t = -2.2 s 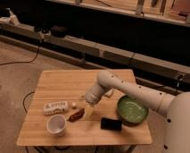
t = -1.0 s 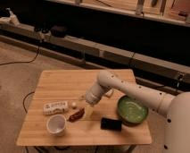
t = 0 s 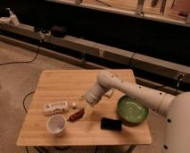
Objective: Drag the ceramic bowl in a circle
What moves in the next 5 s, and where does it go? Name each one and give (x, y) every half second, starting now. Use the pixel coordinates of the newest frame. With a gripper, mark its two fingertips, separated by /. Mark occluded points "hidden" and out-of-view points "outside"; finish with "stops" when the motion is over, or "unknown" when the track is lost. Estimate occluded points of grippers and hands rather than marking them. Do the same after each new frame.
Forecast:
robot's right gripper: (84, 119)/(79, 102) (87, 120)/(82, 103) (109, 120)/(97, 105) (112, 120)/(99, 105) (120, 117)/(104, 103) (122, 116)/(104, 103) (126, 114)/(105, 106) (128, 113)/(107, 106) (136, 108)/(115, 105) (136, 108)/(115, 106) (136, 110)/(117, 108)

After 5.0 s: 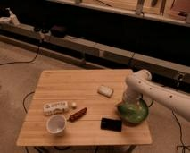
green ceramic bowl: (133, 110) (133, 110) (133, 110) (133, 109) (137, 106) (144, 105) (138, 99) (125, 92) (107, 92) (106, 104) (118, 108)
white sponge: (105, 91) (105, 91) (105, 91) (105, 91) (105, 91) (105, 91) (105, 91) (100, 91) (85, 92) stops
robot's right gripper: (136, 110)/(117, 108) (133, 106)/(115, 104) (128, 106)/(110, 105) (119, 109)/(112, 108) (124, 105)/(123, 105) (131, 103)/(130, 103) (127, 99)/(126, 99) (114, 96)/(113, 96) (96, 95)/(95, 95) (94, 109)/(93, 109) (102, 114)/(101, 115)

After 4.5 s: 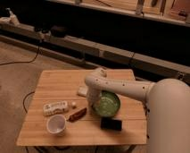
green ceramic bowl: (106, 104) (118, 108) (130, 109) (131, 101) (119, 96) (110, 99) (112, 104) (117, 110) (126, 115) (132, 112) (132, 102)
black phone: (111, 124) (113, 128) (114, 130) stops
robot's right gripper: (94, 109)/(93, 109) (102, 114)/(101, 115) (118, 109)/(117, 109) (122, 97)/(121, 97) (106, 97)/(105, 97) (95, 102)/(94, 103) (100, 108)/(98, 108) (102, 113)/(101, 113) (111, 116)/(110, 115) (125, 109)/(124, 109) (122, 99)/(121, 98)

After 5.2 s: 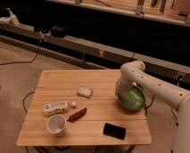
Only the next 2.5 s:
green ceramic bowl: (131, 99) (117, 96) (104, 100) (106, 105) (115, 108) (125, 111)
black phone: (115, 131) (115, 131) (115, 131) (115, 132) (116, 133) (117, 135)
robot's right gripper: (118, 96)/(117, 96) (103, 98)/(102, 97) (91, 102)/(90, 102) (89, 114)/(88, 114) (98, 119)/(97, 119) (112, 113)/(111, 112)

